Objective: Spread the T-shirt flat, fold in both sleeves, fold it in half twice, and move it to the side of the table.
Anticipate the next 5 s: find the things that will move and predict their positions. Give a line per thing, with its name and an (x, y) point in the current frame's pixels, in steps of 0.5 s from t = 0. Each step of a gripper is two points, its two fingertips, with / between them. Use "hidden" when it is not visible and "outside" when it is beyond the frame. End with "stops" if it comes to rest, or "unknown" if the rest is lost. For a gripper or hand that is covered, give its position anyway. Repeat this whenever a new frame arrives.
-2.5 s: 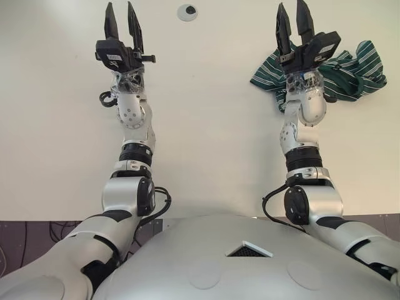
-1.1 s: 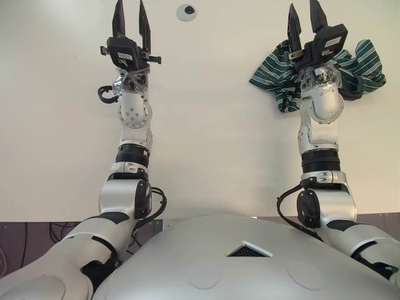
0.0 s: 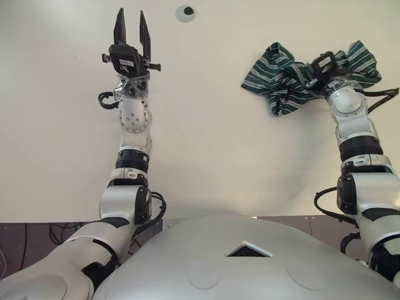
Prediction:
green striped T-shirt: (310, 77) (280, 103) (262, 119) (262, 119) (259, 117) (250, 110) (182, 67) (162, 52) (162, 50) (162, 47) (172, 44)
left gripper: (122, 7)/(141, 10) (190, 54)/(203, 65) (223, 92)/(232, 105) (212, 109)/(218, 116) (205, 105)/(210, 110) (189, 85)/(193, 89) (130, 16)/(134, 17) (98, 0)/(102, 0) (92, 0)/(97, 0) (91, 0)/(95, 0) (88, 0)/(92, 0)
right gripper: (301, 74)/(309, 66) (283, 52)/(295, 43) (289, 24)/(307, 17) (313, 0)/(335, 0) (314, 1)/(335, 0) (314, 1)/(335, 0) (301, 0)/(325, 0) (237, 91)/(249, 74) (219, 102)/(225, 89) (214, 88)/(219, 84) (254, 41)/(261, 36)

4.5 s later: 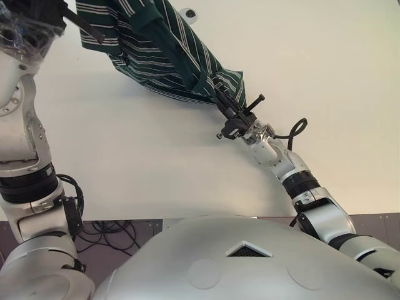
green striped T-shirt: (162, 47) (172, 44) (212, 16) (208, 5) (219, 17) (217, 100) (223, 132) (217, 145) (218, 146) (215, 128) (209, 106)
left gripper: (91, 0)/(95, 0) (88, 0)/(92, 0) outside outside outside (145, 110)/(145, 115) (154, 176)/(154, 180) (162, 201)/(160, 208) (159, 164)/(154, 179) (158, 112)/(156, 127) (156, 57)/(160, 69)
right gripper: (214, 88)/(219, 84) (254, 41)/(261, 36) outside outside outside (300, 111)/(300, 106) (279, 187)/(279, 182) (274, 190)/(273, 182) (297, 169)/(296, 154) (276, 123)/(278, 108) (244, 71)/(251, 59)

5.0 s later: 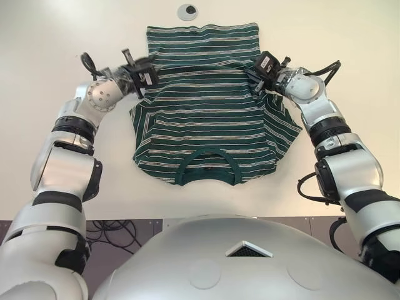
green striped T-shirt: (209, 106) (208, 106) (208, 107) (208, 115) (208, 122) (208, 127) (208, 127) (208, 127) (211, 126) stops
left gripper: (156, 57)/(160, 69) (150, 92)/(154, 103) (145, 100)/(148, 111) (134, 120)/(137, 131) (123, 140)/(127, 151) (115, 156)/(119, 166) (118, 153)/(120, 160) (121, 150)/(122, 154) (150, 141)/(151, 145) (175, 141)/(177, 147) (181, 132)/(188, 147)
right gripper: (244, 71)/(251, 59) (258, 102)/(266, 90) (274, 129)/(276, 116) (277, 136)/(279, 123) (279, 143)/(282, 130) (280, 149)/(284, 136) (280, 149)/(283, 136) (279, 149)/(282, 136) (277, 150)/(280, 137) (295, 135)/(299, 125) (303, 148)/(306, 143)

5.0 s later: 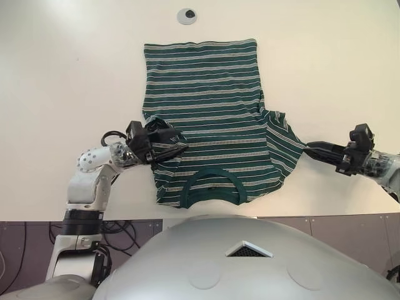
green striped T-shirt: (212, 125) (212, 125) (211, 125) (207, 123) (204, 122) (203, 123) (203, 123) (202, 123) (203, 126) (206, 132) (207, 115)
left gripper: (181, 131)/(189, 147) (174, 106)/(183, 125) (166, 118)/(176, 139) (163, 147)/(168, 166) (159, 164)/(159, 178) (161, 174)/(157, 188) (167, 177)/(162, 197) (172, 189)/(167, 205) (172, 197)/(168, 208) (169, 200)/(168, 208) (164, 128)/(164, 133)
right gripper: (303, 149)/(306, 144) (300, 148)/(303, 144) (290, 146)/(292, 142) (263, 140)/(265, 136) (236, 138)/(238, 133) (241, 152)/(245, 141) (266, 179)/(268, 159) (260, 197)/(262, 177) (256, 200)/(257, 188) (265, 199)/(265, 193) (261, 132)/(261, 128)

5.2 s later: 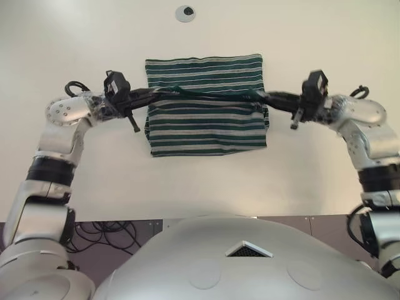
green striped T-shirt: (207, 106) (208, 95) (208, 95) (212, 98) (218, 104) (220, 107) (220, 107) (220, 107) (219, 106) (218, 106) (217, 113)
left gripper: (162, 91)/(162, 95) (160, 58)/(162, 62) (189, 80)/(193, 94) (203, 105)/(205, 125) (181, 98)/(180, 115) (169, 89)/(168, 106) (182, 131)/(182, 146) (203, 141)/(203, 162) (208, 143)/(207, 158) (212, 144)/(211, 155) (212, 154)/(210, 160)
right gripper: (258, 99)/(258, 94) (254, 63)/(256, 59) (245, 67)/(251, 53) (243, 82)/(248, 61) (238, 117)/(238, 95) (236, 132)/(239, 111) (275, 101)/(284, 81) (292, 133)/(299, 110) (282, 134)/(287, 117) (272, 136)/(274, 124) (266, 144)/(266, 137)

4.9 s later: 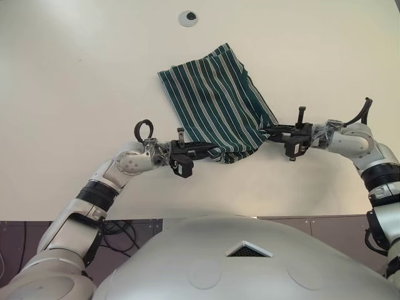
green striped T-shirt: (217, 105) (217, 144) (214, 151) (214, 140) (210, 129) (250, 116) (300, 101) (341, 89) (340, 90) stops
left gripper: (216, 146)/(214, 152) (196, 186)/(195, 194) (180, 183)/(179, 191) (176, 137)/(176, 143) (164, 105)/(169, 112) (147, 83)/(155, 87) (130, 61)/(140, 63) (113, 39)/(125, 38) (106, 23)/(121, 21) (131, 29)/(150, 30) (131, 27)/(151, 28)
right gripper: (264, 137)/(264, 129) (272, 173)/(272, 166) (266, 170)/(265, 163) (250, 129)/(250, 122) (242, 102)/(246, 90) (274, 90)/(281, 80) (314, 80)/(325, 75) (352, 58)/(369, 56) (354, 8)/(378, 7) (273, 38)/(293, 33) (275, 37)/(295, 32)

